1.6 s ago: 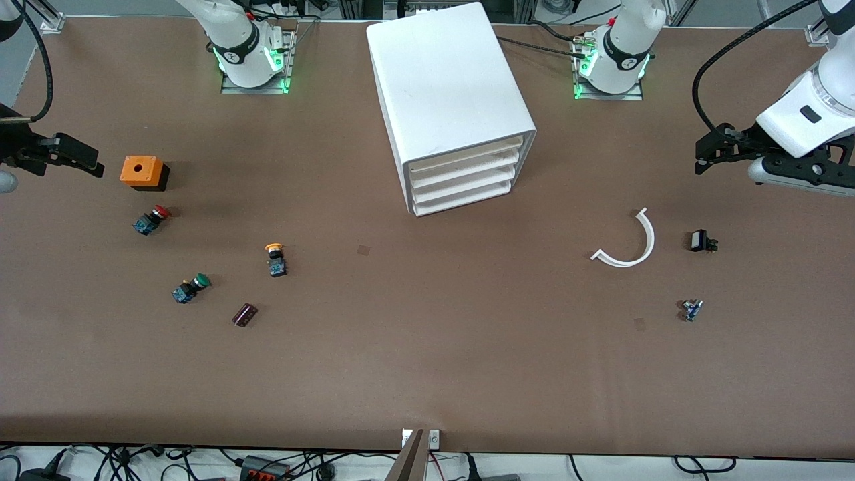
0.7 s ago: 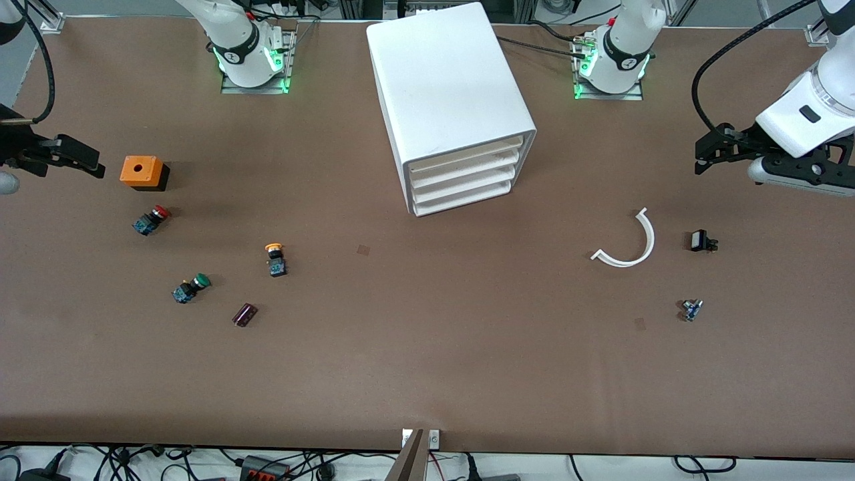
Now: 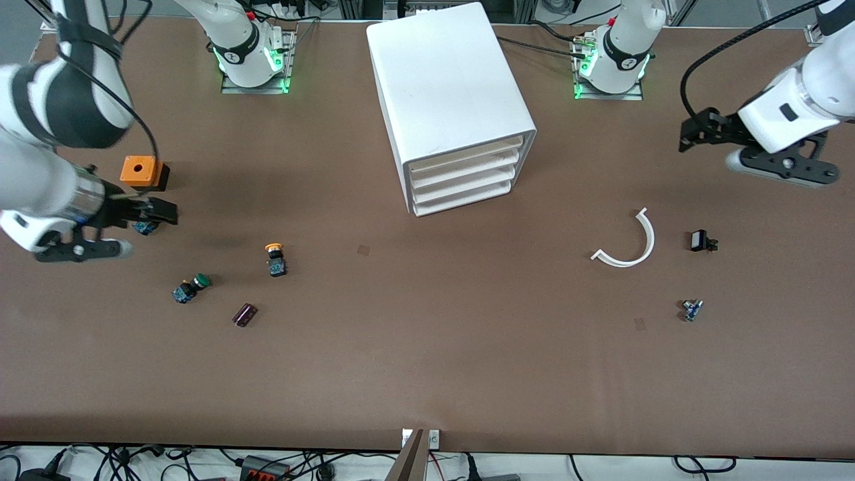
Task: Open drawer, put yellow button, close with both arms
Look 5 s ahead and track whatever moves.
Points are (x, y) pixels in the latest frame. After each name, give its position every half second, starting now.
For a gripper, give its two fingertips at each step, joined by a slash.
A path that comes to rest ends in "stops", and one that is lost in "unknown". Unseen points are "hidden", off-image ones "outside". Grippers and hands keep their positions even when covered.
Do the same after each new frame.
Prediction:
white drawer: (453, 116) (453, 116) (453, 116) (453, 116) (453, 116) (453, 116) (453, 116) (465, 147) (480, 183) stops
robot's left gripper: (683, 150)/(734, 161) (620, 123)/(662, 141) (550, 153)/(574, 176) (505, 159)/(511, 184) (491, 153)/(493, 169) (483, 145)/(484, 157) (480, 148)/(481, 152) (490, 181)/(490, 185) (512, 214)/(514, 218) (526, 216)/(534, 232) (564, 215)/(590, 233)
robot's right gripper: (125, 222)/(171, 219) (176, 246)/(218, 240) (214, 255)/(253, 247) (237, 262)/(272, 253) (253, 264)/(287, 254) (262, 261)/(286, 254) (267, 264)/(281, 260) (261, 282)/(277, 277) (280, 273)/(298, 266) (315, 251)/(333, 243) (352, 226)/(371, 220)

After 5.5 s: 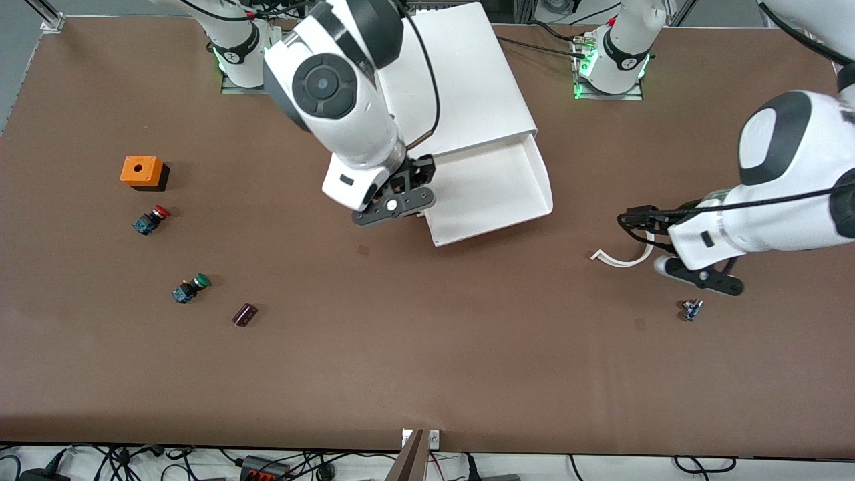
yellow button: hidden hidden hidden hidden hidden (477, 194) (477, 194) (477, 194) (477, 191) (464, 154) hidden
white drawer: (480, 186) (480, 186) (480, 186) (480, 186) (480, 186) (480, 186) (480, 186) (480, 186) (478, 183) (461, 139) (455, 124)
robot's left gripper: (627, 226)/(670, 240) (652, 248)/(698, 254) (639, 258)/(682, 261) (631, 264)/(673, 266) (620, 270)/(662, 270) (609, 273)/(650, 272) (564, 264)/(605, 258) (506, 252)/(547, 246) (483, 235)/(522, 229) (471, 197)/(509, 193) (462, 185)/(500, 180)
robot's right gripper: (398, 196)/(417, 190) (430, 185)/(449, 178) (463, 185)/(480, 178) (469, 180)/(486, 174) (462, 189)/(479, 184) (449, 195)/(488, 185) (386, 213)/(434, 209) (262, 258)/(311, 256) (174, 269)/(226, 268) (117, 242)/(170, 245) (52, 213)/(105, 217)

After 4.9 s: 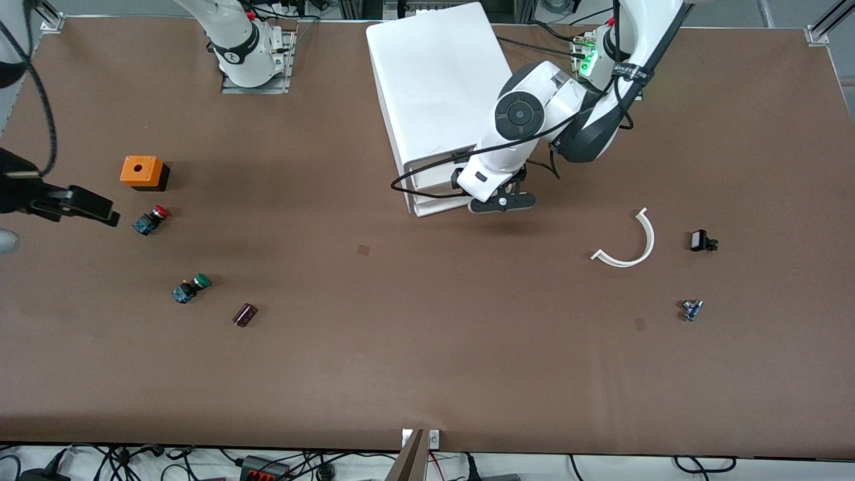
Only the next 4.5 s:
robot's left gripper: (464, 187)/(502, 183) (454, 175)/(491, 169) (487, 192)/(526, 186) (573, 223)/(615, 220) (650, 210)/(700, 217) (708, 186)/(762, 196) (702, 186)/(755, 196) (702, 182)/(755, 188) (703, 172)/(755, 176) (702, 171)/(755, 176)
robot's right gripper: (61, 216)/(114, 220) (32, 204)/(87, 206) (45, 186)/(99, 188) (56, 170)/(107, 171) (51, 165)/(104, 166) (58, 162)/(110, 163) stops

